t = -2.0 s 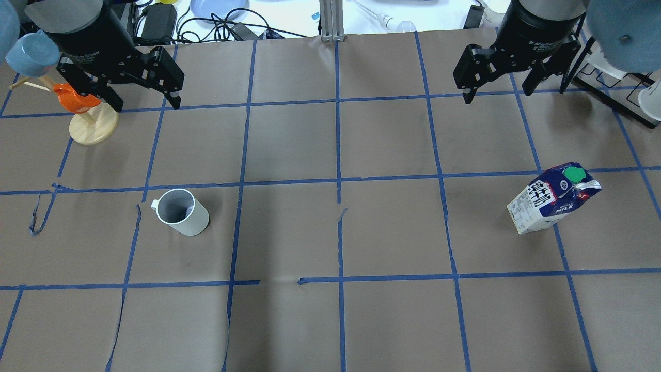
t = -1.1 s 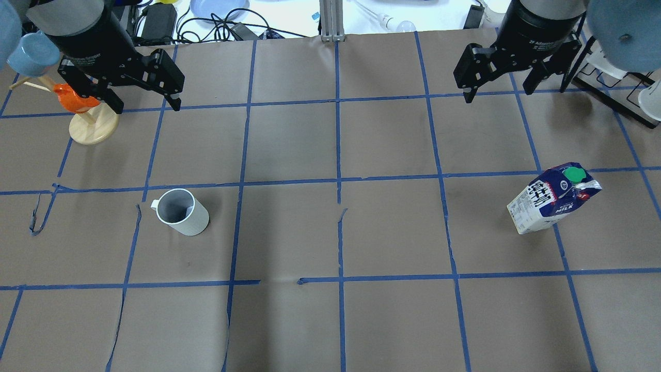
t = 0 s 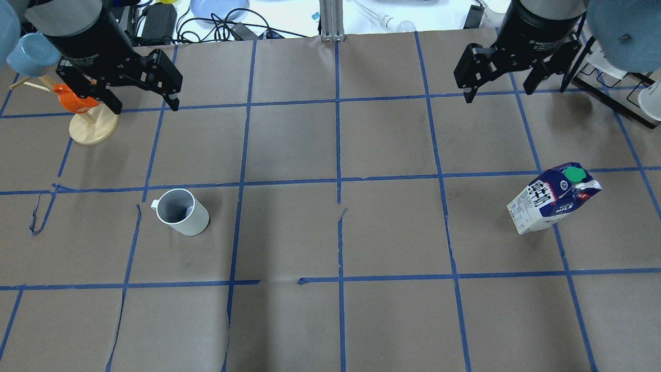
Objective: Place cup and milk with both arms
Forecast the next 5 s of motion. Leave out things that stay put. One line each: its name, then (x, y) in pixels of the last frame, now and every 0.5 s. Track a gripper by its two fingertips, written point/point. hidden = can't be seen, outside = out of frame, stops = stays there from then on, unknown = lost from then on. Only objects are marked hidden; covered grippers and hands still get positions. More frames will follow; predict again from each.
white mug: (182, 212) (182, 212) (182, 212) (182, 212) (182, 212) (182, 212) (182, 212) (184, 205) (207, 170) (254, 161) (304, 177)
robot's left gripper: (122, 110)/(174, 106) (120, 111)/(172, 107) (106, 130)/(156, 122) (112, 169)/(158, 154) (129, 209)/(168, 189) (141, 224)/(178, 204) (150, 228)/(179, 212) (167, 218)/(169, 216) (181, 179)/(183, 178) (243, 164)/(245, 163) (289, 186)/(291, 185)

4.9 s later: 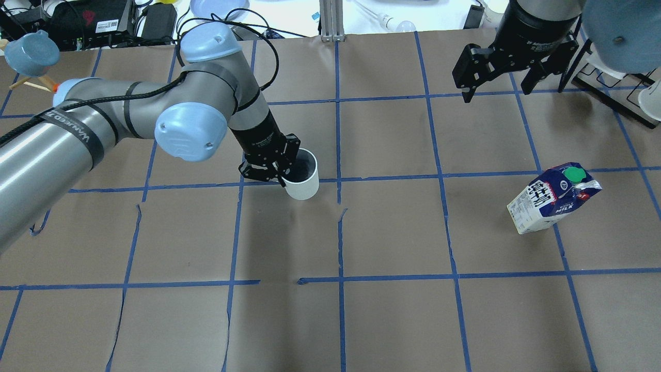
white mug: (299, 174) (325, 189) (333, 195) stops
blue and white milk carton: (553, 198) (553, 198) (553, 198) (553, 198) (553, 198) (553, 198) (557, 196) (540, 177) (478, 163) (412, 170) (400, 174)
robot's left gripper: (281, 182)/(283, 180) (310, 197)/(312, 196) (323, 202)/(325, 200) (311, 198)/(338, 180) (264, 159)/(303, 141) (191, 120)/(238, 107) (137, 117)/(187, 111) (122, 126)/(172, 122) (131, 134)/(181, 129) (135, 141)/(186, 138) (135, 146)/(186, 144)
robot's right gripper: (468, 96)/(523, 89) (471, 96)/(526, 90) (486, 105)/(539, 98) (533, 133)/(579, 119) (547, 170)/(587, 156) (548, 181)/(583, 168) (562, 182)/(580, 175) (559, 158)/(577, 153) (473, 137)/(492, 135) (400, 153)/(418, 153) (383, 160)/(401, 160)

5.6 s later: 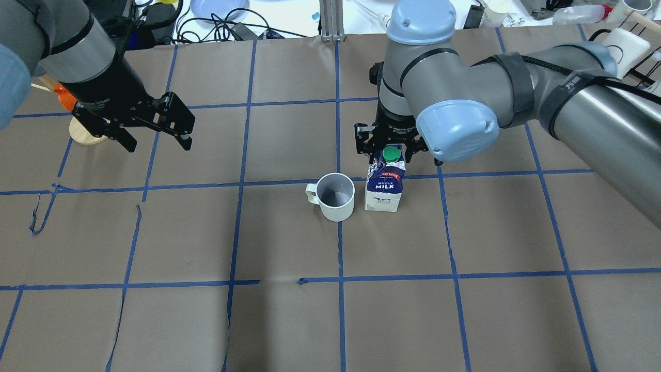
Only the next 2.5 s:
robot's right gripper: (376, 155)/(408, 155) (377, 115)/(426, 115) (432, 94)/(488, 92) (464, 86)/(523, 84) stops

